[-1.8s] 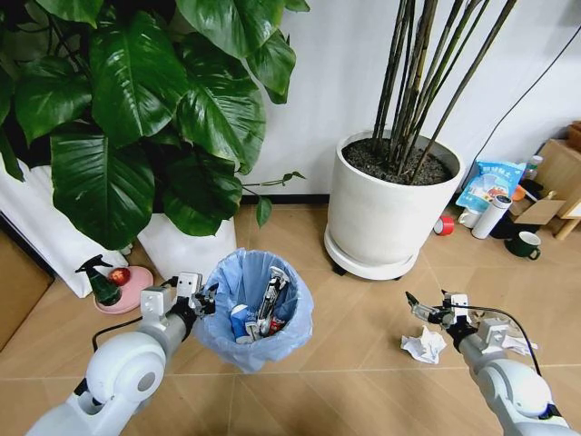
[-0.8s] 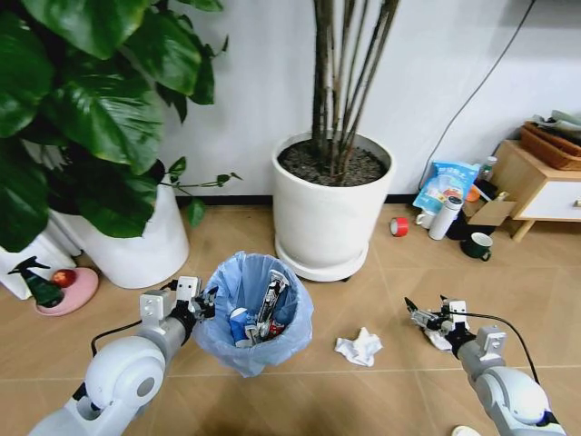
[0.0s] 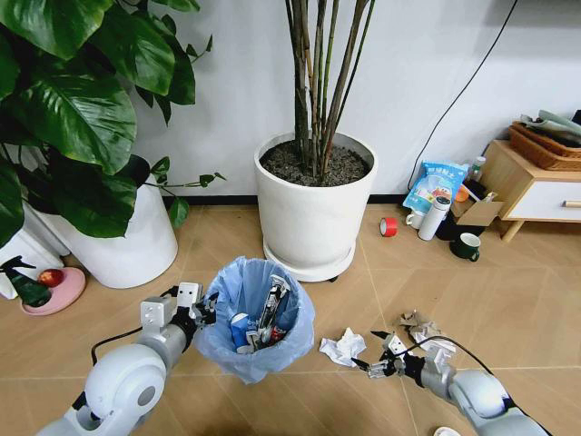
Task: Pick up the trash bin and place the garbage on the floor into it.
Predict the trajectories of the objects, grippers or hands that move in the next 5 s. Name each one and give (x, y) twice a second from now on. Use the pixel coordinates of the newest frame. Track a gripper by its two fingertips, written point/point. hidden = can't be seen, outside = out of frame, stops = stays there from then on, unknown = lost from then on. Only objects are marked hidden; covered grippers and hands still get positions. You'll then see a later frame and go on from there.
trash bin with blue liner: (256, 319) (256, 324) (255, 325) (253, 325) (254, 327) (256, 327) (261, 322) (271, 311) (271, 309) (268, 308) (263, 308)
crumpled white paper: (343, 348) (342, 348) (341, 346) (340, 343) (348, 324) (358, 298) (336, 238) (290, 251) (267, 291) (257, 306) (253, 306)
robot's left gripper: (217, 296)/(217, 296) (217, 302)/(217, 302) (216, 304)/(216, 304) (215, 303)/(215, 303) (216, 304)/(216, 304) (219, 304)/(219, 304) (225, 299)/(226, 299) (237, 287)/(237, 287) (236, 287)/(236, 287) (234, 285)/(234, 285) (225, 287)/(225, 287)
robot's right gripper: (369, 335)/(353, 358) (356, 333)/(340, 353) (342, 338)/(326, 354) (336, 341)/(328, 347) (337, 339)/(337, 339) (344, 294)/(344, 294) (325, 241)/(325, 241) (277, 265)/(277, 266) (272, 269)/(262, 281) (291, 250)/(267, 272) (354, 230)/(325, 243)

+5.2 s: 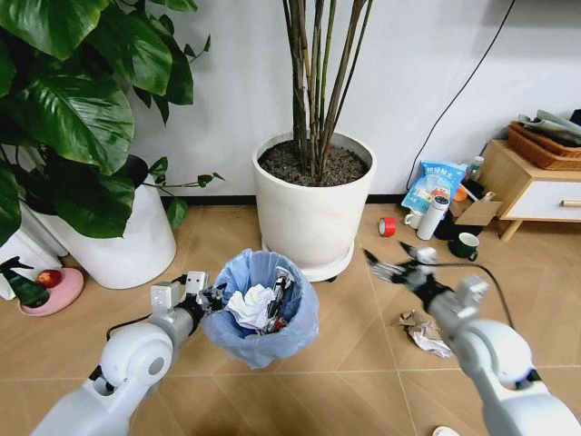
white plastic cup lid: (446, 434) (446, 434) (446, 434) (446, 434) (446, 434) (447, 434) (448, 433) (449, 432) (451, 426) (448, 404) (407, 318)
robot's right gripper: (395, 242)/(365, 250) (457, 300)/(426, 299) (471, 327)/(439, 325) (467, 332)/(436, 329) (475, 371)/(443, 378) (485, 425)/(453, 434) outside outside outside (457, 400)/(457, 400) (420, 290)/(420, 290)

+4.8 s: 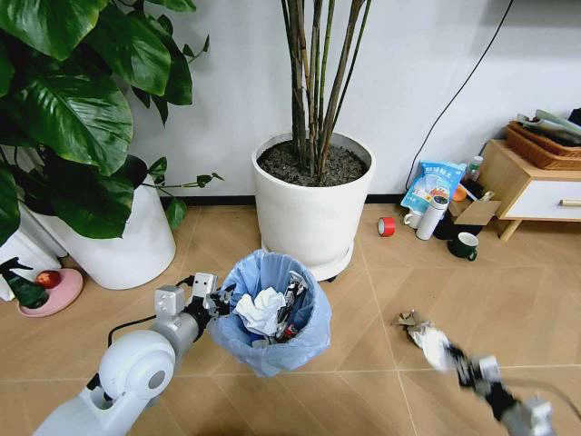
white plastic cup lid: (438, 351) (362, 269) (295, 256) (264, 282) (267, 290) (280, 288) (292, 291) (302, 293) (301, 291) (293, 285) (285, 279)
robot's right gripper: (442, 332)/(441, 332) (367, 241)/(367, 241) (288, 242)/(288, 242) (272, 262)/(265, 273) (290, 248)/(271, 274) (306, 243)/(285, 272) (313, 246)/(293, 276) (323, 246)/(304, 278) (326, 236)/(305, 266) (306, 226)/(285, 253) (307, 238)/(289, 268)

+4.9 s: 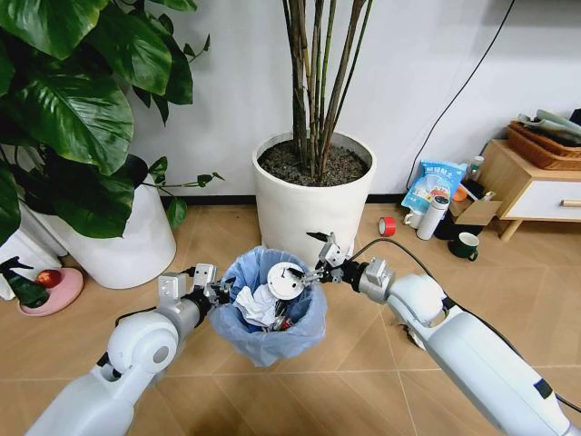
trash bin with blue liner: (268, 305) (268, 303) (268, 303) (268, 303) (268, 301) (267, 300) (266, 298) (264, 296) stops
crumpled white paper: (258, 305) (258, 303) (258, 303) (258, 303) (258, 302) (257, 301) (255, 299) (253, 298) stops
white plastic cup lid: (286, 281) (283, 273) (276, 264) (276, 259) (278, 254) (280, 260) (281, 273) (285, 278) (285, 274) stops
robot's right gripper: (306, 237)/(288, 267) (309, 232)/(290, 261) (297, 230)/(278, 252) (287, 239)/(280, 247) (283, 244)/(283, 244) (283, 242)/(276, 251) (295, 239)/(277, 264) (309, 237)/(289, 265) (307, 229)/(286, 256) (350, 221)/(323, 241) (422, 272)/(392, 277)

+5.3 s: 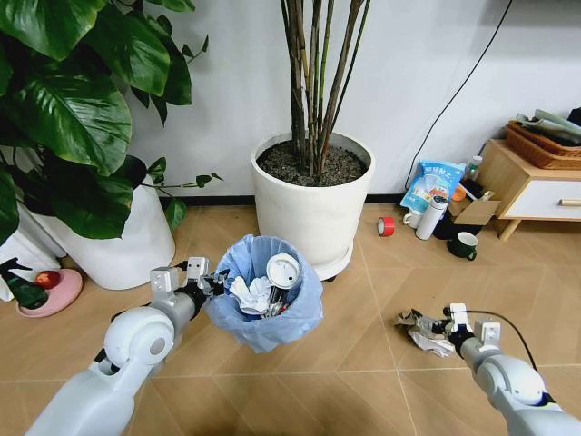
crumpled brown and white paper: (425, 334) (423, 334) (417, 332) (414, 330) (417, 327) (428, 269) (360, 209) (285, 235) (267, 255) (272, 286) (286, 280)
robot's right gripper: (442, 307)/(413, 307) (435, 324)/(408, 319) (423, 332)/(401, 326) (414, 331)/(406, 329) (414, 324)/(414, 324) (419, 263)/(419, 263) (354, 213)/(354, 213) (279, 238)/(279, 239) (266, 257)/(258, 263) (288, 260)/(265, 275) (307, 230)/(278, 247)

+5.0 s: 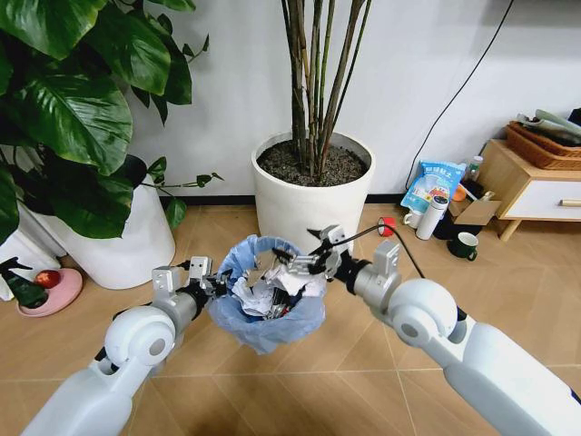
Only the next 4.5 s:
crumpled brown and white paper: (286, 280) (268, 297) (262, 298) stops
robot's right gripper: (307, 230)/(278, 247) (301, 219)/(271, 234) (352, 215)/(320, 226) (405, 239)/(367, 246) (406, 252)/(366, 258) (406, 257)/(366, 263) (404, 260)/(364, 267) stops

